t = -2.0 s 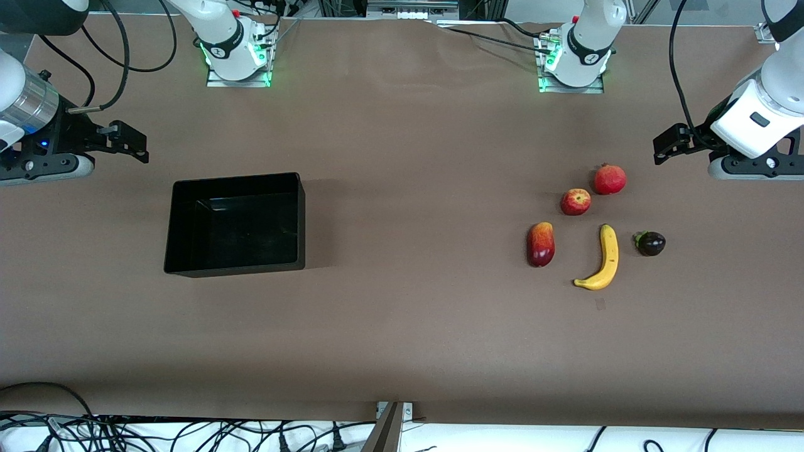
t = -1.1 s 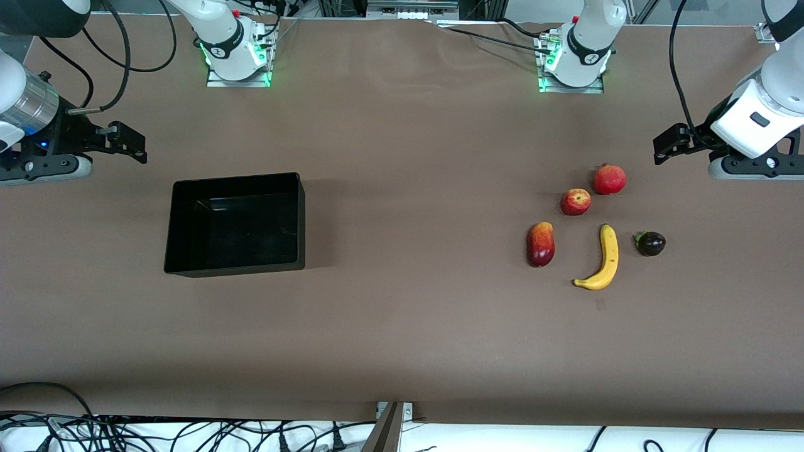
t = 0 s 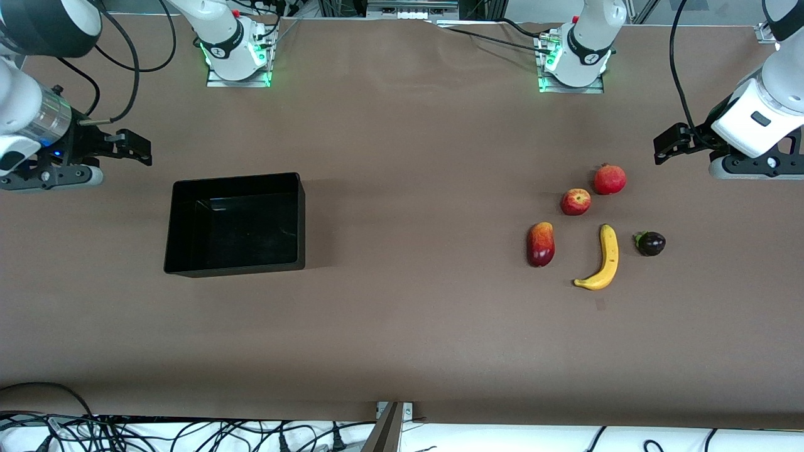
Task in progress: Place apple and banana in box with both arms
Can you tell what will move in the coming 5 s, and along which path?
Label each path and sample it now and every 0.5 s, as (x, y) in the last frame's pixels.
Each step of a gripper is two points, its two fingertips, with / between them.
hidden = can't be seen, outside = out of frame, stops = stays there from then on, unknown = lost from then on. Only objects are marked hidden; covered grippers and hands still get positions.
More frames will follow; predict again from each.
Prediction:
black box: (235, 225) (235, 225) (235, 225) (235, 225) (231, 233) (260, 236) (361, 219) (403, 225) (446, 231) (465, 234) (465, 234)
robot's left gripper: (658, 160)/(709, 160) (658, 160)/(709, 159) (661, 160)/(711, 159) (657, 157)/(707, 157) (652, 157)/(703, 157) (651, 161)/(702, 161) (650, 160)/(701, 161) (648, 163)/(698, 163) (638, 171)/(686, 172) (593, 195)/(633, 197) (565, 200)/(598, 202)
robot's right gripper: (100, 166)/(148, 162) (130, 198)/(170, 196) (148, 214)/(183, 214) (166, 212)/(189, 212) (177, 214)/(179, 214) (192, 226)/(194, 226) (293, 213)/(295, 213) (385, 204)/(387, 204) (394, 215)/(396, 214) (398, 217)/(406, 216) (369, 223)/(403, 223)

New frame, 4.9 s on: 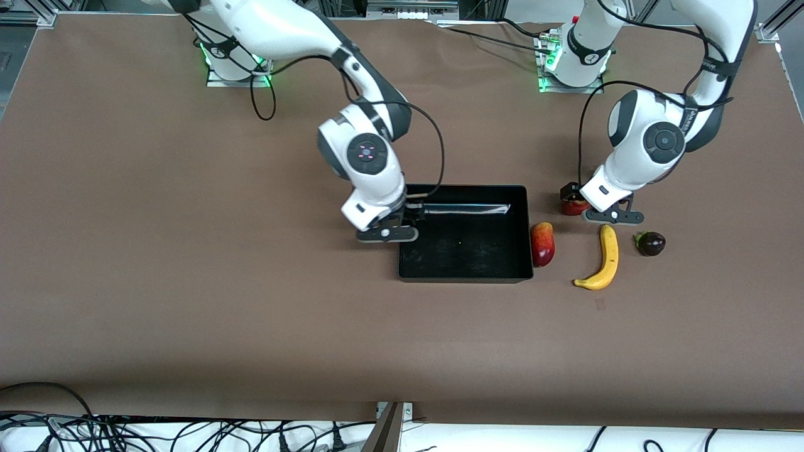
small red apple: (577, 201) (576, 201) (553, 204) (531, 207) (519, 208) hidden hidden (489, 222) stops
yellow banana: (603, 260) (603, 260) (603, 260) (603, 260) (603, 260) (603, 260) (603, 260) (603, 260) (604, 260) (607, 260) (583, 247)
robot's left gripper: (566, 201)/(600, 203) (558, 202)/(590, 204) (563, 209)/(585, 210) (553, 213)/(580, 213) (484, 219)/(507, 216) (473, 224)/(499, 221) (493, 227)/(528, 225) (598, 250)/(637, 259) (591, 261)/(620, 272) (603, 267)/(615, 272) (599, 254)/(613, 258)
robot's right gripper: (380, 222)/(410, 221) (262, 222)/(305, 224) (172, 181)/(217, 180) (117, 165)/(162, 162) (107, 156)/(155, 152) (101, 160)/(150, 157) stops

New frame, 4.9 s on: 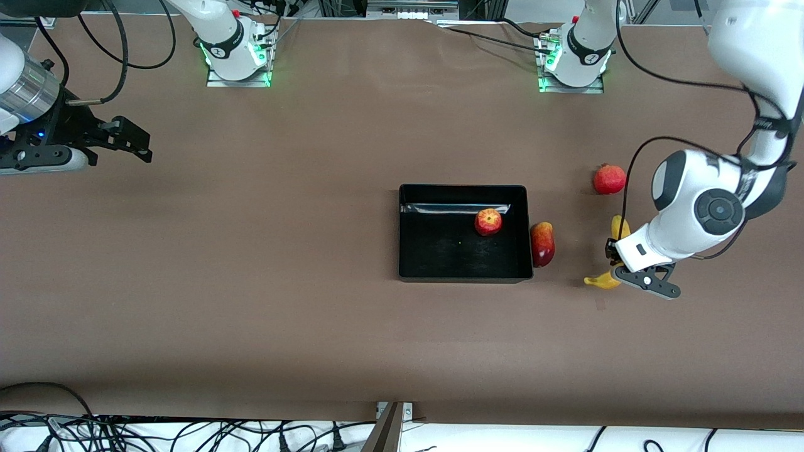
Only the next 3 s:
yellow banana: (614, 255) (507, 228) (458, 228) (452, 235) stops
robot's left gripper: (613, 261)/(626, 266) (512, 232)/(526, 232) (453, 232)/(466, 233) (450, 239)/(472, 240) (497, 236)/(537, 234) (592, 210)/(640, 215) (668, 171)/(721, 173)

